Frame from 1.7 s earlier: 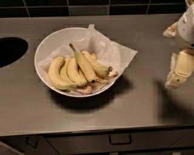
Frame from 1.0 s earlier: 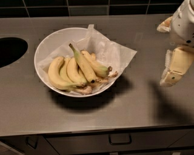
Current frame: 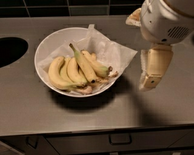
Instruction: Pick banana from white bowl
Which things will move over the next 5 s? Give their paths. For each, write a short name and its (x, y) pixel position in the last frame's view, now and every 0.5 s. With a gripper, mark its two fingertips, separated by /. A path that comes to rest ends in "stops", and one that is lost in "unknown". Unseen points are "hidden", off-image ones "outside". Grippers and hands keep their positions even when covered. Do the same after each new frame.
robot gripper: (142, 89)/(127, 22) (115, 85)/(112, 25) (104, 82)/(108, 27) (98, 80)/(109, 28) (89, 77)/(108, 30) (85, 78)/(105, 32) (78, 81)/(101, 37) (75, 79)/(96, 41) (71, 78)/(90, 44) (74, 77)/(92, 47) (77, 77)/(94, 50)

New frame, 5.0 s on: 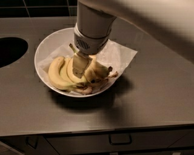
robot gripper: (77, 77)/(94, 50) (79, 77)/(96, 51) (80, 78)/(97, 53) (75, 82)/(101, 50) (75, 82)/(102, 51) (78, 80)/(102, 55) (82, 75)/(99, 61) (82, 72)/(94, 62) (81, 71)/(92, 63) stops

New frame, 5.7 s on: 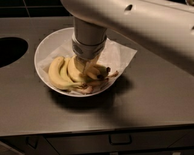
short curved yellow banana: (77, 71) (77, 71) (77, 71) (77, 71) (78, 71) (78, 71) (78, 71) (79, 70) stops
yellow banana with long brown stem: (96, 64) (96, 64) (96, 64) (99, 65) (101, 65) (101, 66) (101, 66) (100, 65) stops
robot gripper: (82, 73)/(93, 65) (82, 73)/(93, 65) (83, 74)/(93, 65) (78, 76)/(97, 61) (74, 80)/(102, 56) (74, 81)/(102, 60) (75, 82)/(102, 61) (76, 80)/(100, 61) (77, 78)/(98, 61) (80, 74)/(96, 60) (80, 72)/(96, 59)

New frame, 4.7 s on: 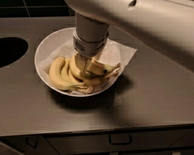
yellow banana with green neck and black tip: (89, 61) (89, 61) (89, 61) (89, 61) (89, 61) (89, 61) (90, 61) (90, 61) (90, 58) (90, 52) (90, 44)
robot gripper: (82, 71)/(95, 60) (79, 73)/(96, 58) (80, 73)/(96, 59) (82, 72)/(96, 60) (84, 71)/(96, 61) (85, 71)/(96, 61) (86, 71)/(95, 62) (86, 71)/(96, 62) (86, 67)/(96, 59) (86, 62)/(96, 53) (86, 55)/(96, 46)

